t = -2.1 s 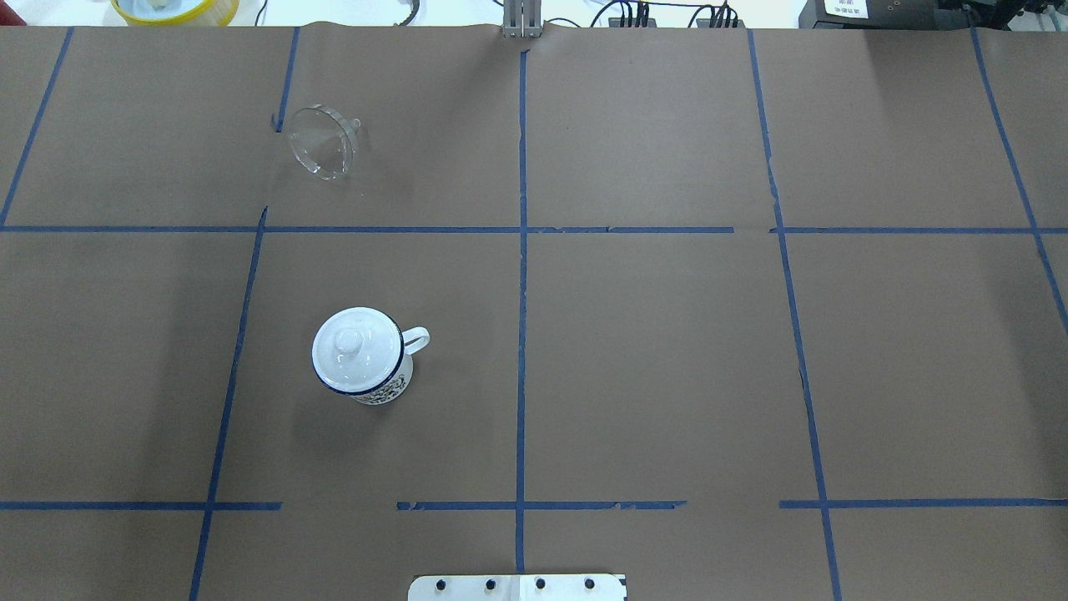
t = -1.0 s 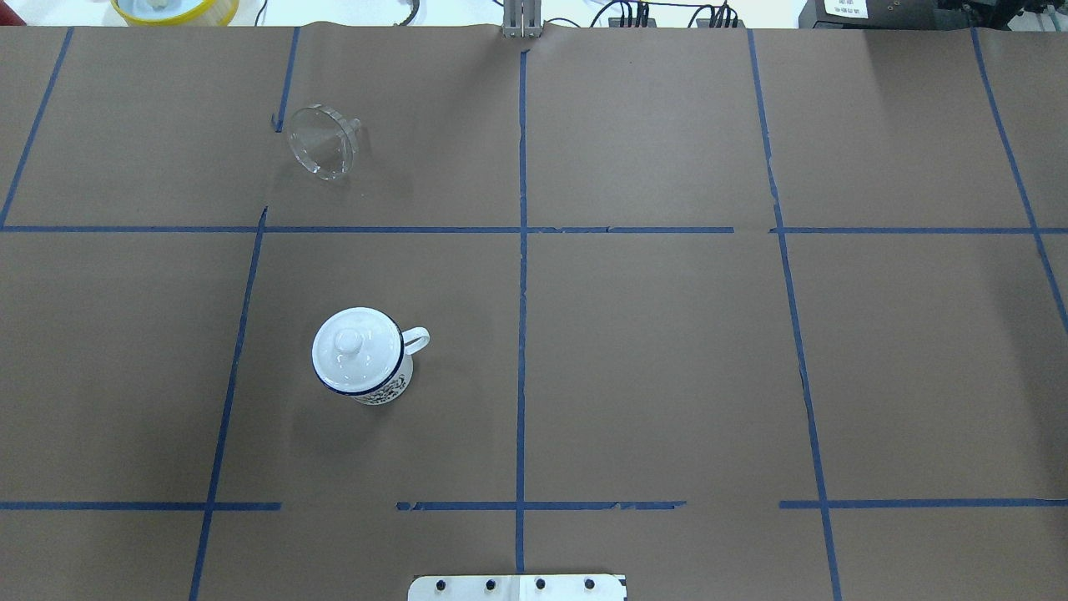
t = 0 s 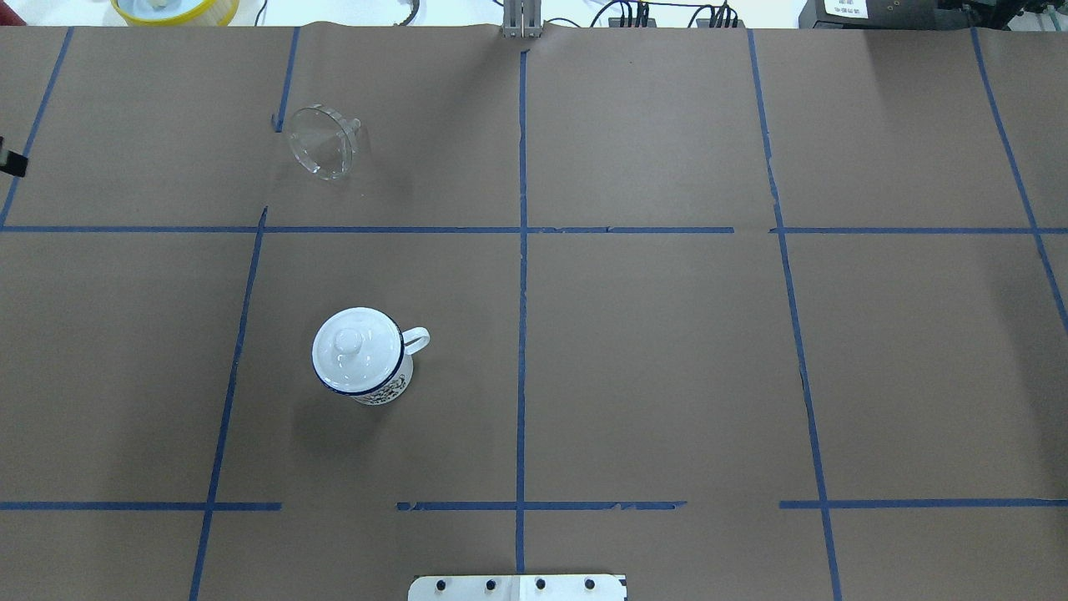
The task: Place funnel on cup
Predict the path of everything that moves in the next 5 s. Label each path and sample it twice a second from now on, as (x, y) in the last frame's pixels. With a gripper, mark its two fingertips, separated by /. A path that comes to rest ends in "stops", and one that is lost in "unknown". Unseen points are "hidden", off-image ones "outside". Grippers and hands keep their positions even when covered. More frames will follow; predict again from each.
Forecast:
white cup lid with knob: (355, 349) (355, 349) (355, 349) (355, 349) (355, 349) (355, 346) (325, 351) (280, 359) (236, 367) (242, 373) (253, 379)
robot's left gripper: outside/(25, 169) (198, 256)/(267, 240) (291, 321)/(362, 302) (307, 344)/(377, 327) (324, 347)/(370, 336) (338, 341)/(366, 335) (313, 318)/(342, 313) (212, 333)/(240, 334) (209, 359)/(233, 359) (222, 374)/(246, 374) (234, 373)/(260, 374)

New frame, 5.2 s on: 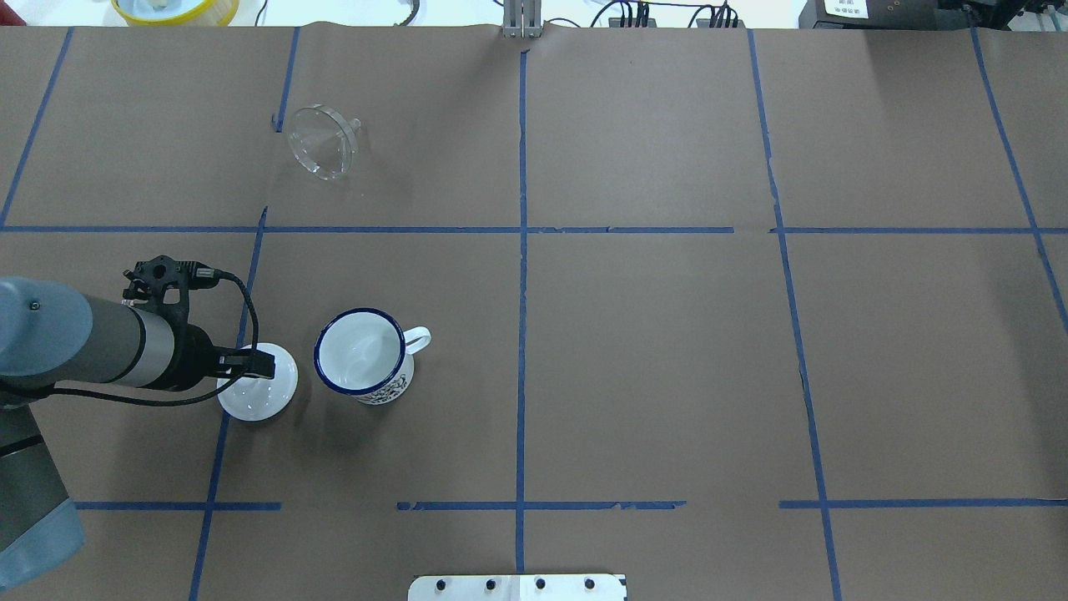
clear glass funnel: (325, 142) (325, 142) (325, 142) (325, 142) (325, 142) (325, 142) (325, 142) (342, 114) (358, 96) (361, 135) (360, 198)
robot's left gripper: (230, 370)/(269, 371) (212, 291)/(273, 273) (282, 203)/(318, 153) (323, 166)/(343, 115) (318, 148)/(334, 98) (320, 115)/(328, 86) (322, 111)/(327, 94) (334, 88)/(335, 86) (366, 38)/(366, 35) (380, 72)/(381, 69) (381, 178)/(383, 176)

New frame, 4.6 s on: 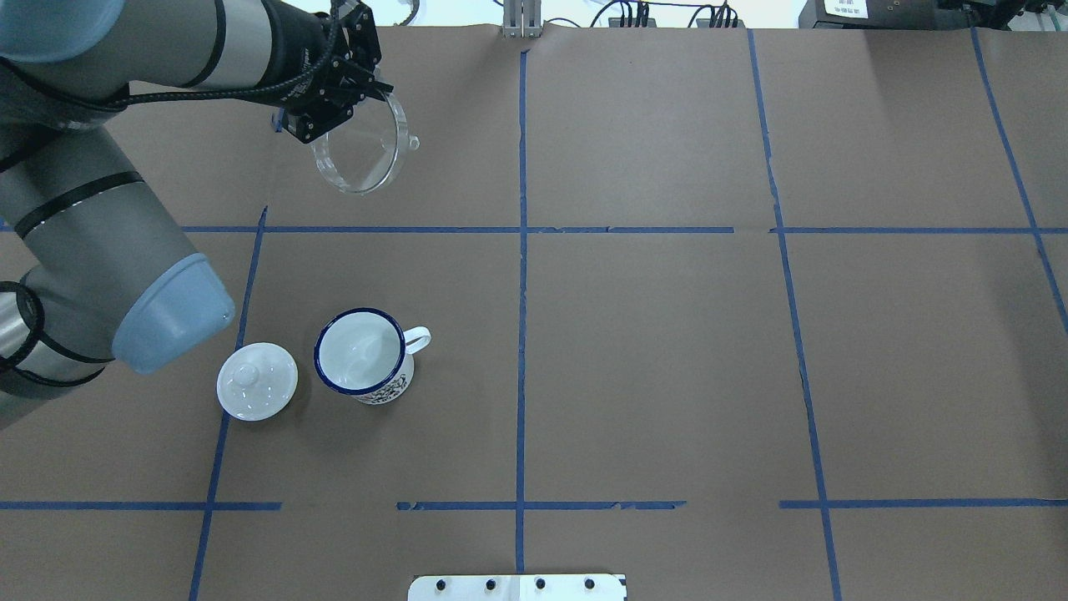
clear glass funnel: (362, 144) (359, 212) (356, 281) (354, 337) (355, 343) stops
robot's left gripper: (383, 95)/(385, 92) (377, 198)/(379, 196) (386, 272)/(389, 271) (395, 324)/(397, 323) (399, 328)/(402, 327) (393, 331)/(396, 330) (374, 335)/(413, 321) (230, 241)/(306, 237) outside/(13, 190) outside outside

